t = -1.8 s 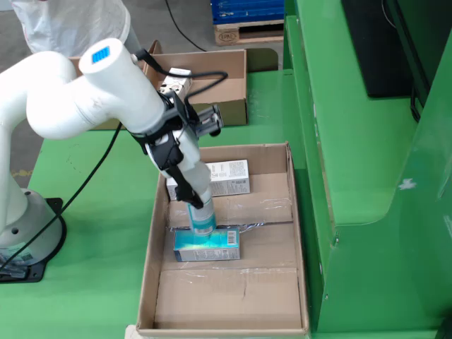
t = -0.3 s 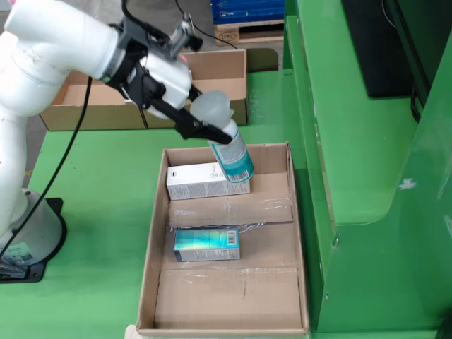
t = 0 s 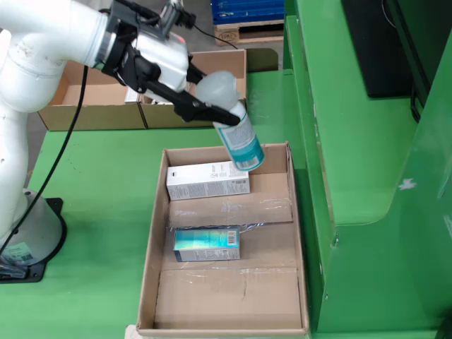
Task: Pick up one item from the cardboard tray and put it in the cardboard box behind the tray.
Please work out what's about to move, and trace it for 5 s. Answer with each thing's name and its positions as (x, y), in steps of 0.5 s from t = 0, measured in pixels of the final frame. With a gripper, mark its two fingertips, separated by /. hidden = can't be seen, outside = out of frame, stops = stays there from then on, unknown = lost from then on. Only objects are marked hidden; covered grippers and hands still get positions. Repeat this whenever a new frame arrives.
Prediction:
white and teal bottle: (232, 120) (228, 106) (225, 100) (224, 90) (222, 80) (214, 72) (201, 67) (185, 81) (173, 82) (169, 81) (167, 81)
robot's right gripper: (231, 95)/(236, 116) (230, 79)/(236, 100) (226, 72)/(233, 92) (224, 60)/(234, 77) (220, 54)/(233, 67) (210, 50)/(224, 62) (195, 44)/(211, 53) (178, 58)/(195, 66) (164, 62)/(182, 68) (158, 61)/(177, 67) (158, 61)/(177, 66)

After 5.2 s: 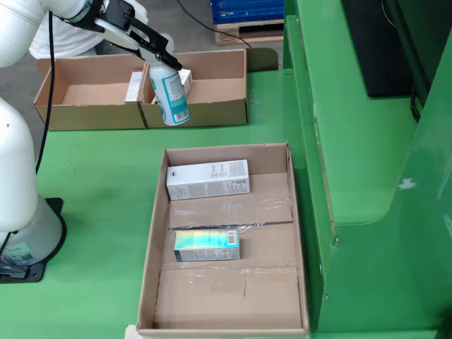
white and teal bottle: (167, 81) (167, 81) (167, 81) (167, 81) (167, 81) (167, 81) (171, 79) (191, 74) (232, 47) (222, 4) (205, 1)
robot's right gripper: (158, 61)/(177, 66) (158, 61)/(177, 66) (158, 61)/(177, 66) (158, 61)/(177, 66) (158, 61)/(177, 66) (158, 61)/(177, 66) (158, 61)/(177, 66) (174, 54)/(193, 56) (208, 49)/(224, 43) outside outside

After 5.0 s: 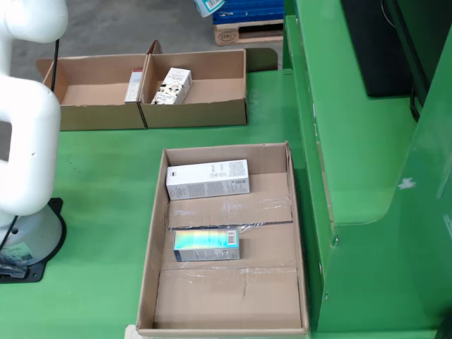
white and teal bottle: (205, 1) (188, 1) (172, 1) (168, 1) (168, 1) hidden hidden hidden hidden hidden (165, 1)

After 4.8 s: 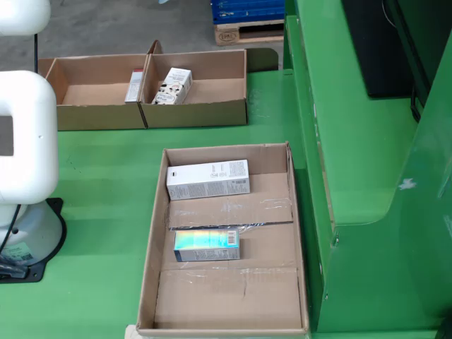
white and teal bottle: (163, 1) (169, 1) (177, 2) (186, 3) (189, 4) (166, 3) (173, 18) (184, 27) (182, 26) (170, 25) (167, 27)
robot's right gripper: outside outside outside outside outside outside outside outside (172, 6)/(191, 10) outside/(172, 0) (152, 0)/(172, 4)

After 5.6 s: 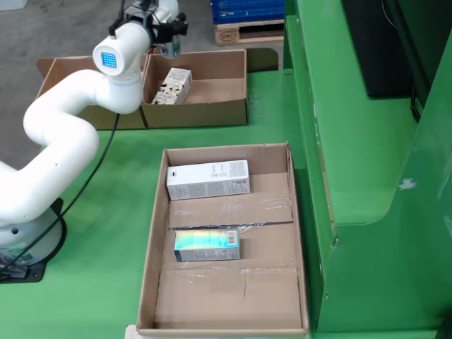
white and teal bottle: (169, 28) (170, 24) (166, 23) (165, 25) (179, 38) (189, 48) (189, 48) (189, 48) (191, 51) (200, 64) (210, 77)
robot's right gripper: (155, 4)/(176, 10) outside/(178, 4) outside outside/(175, 4) (173, 17)/(193, 29) (180, 25)/(197, 39) (180, 25)/(197, 39) (180, 25)/(197, 39) (180, 25)/(197, 39) (195, 39)/(210, 55) (209, 61)/(221, 78)

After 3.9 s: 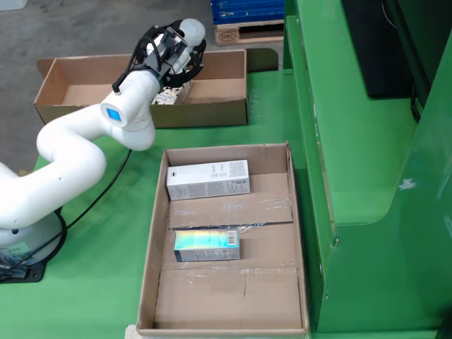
white and teal bottle: (189, 48) (199, 61) (208, 74) (215, 85) (215, 85) (215, 85) (217, 85) (213, 97) stops
robot's right gripper: (180, 25)/(197, 39) (190, 34)/(206, 50) (206, 56)/(218, 73) (213, 70)/(223, 87) (213, 70)/(223, 87) (208, 65)/(224, 92) (200, 59)/(224, 99) (196, 54)/(223, 98) stops

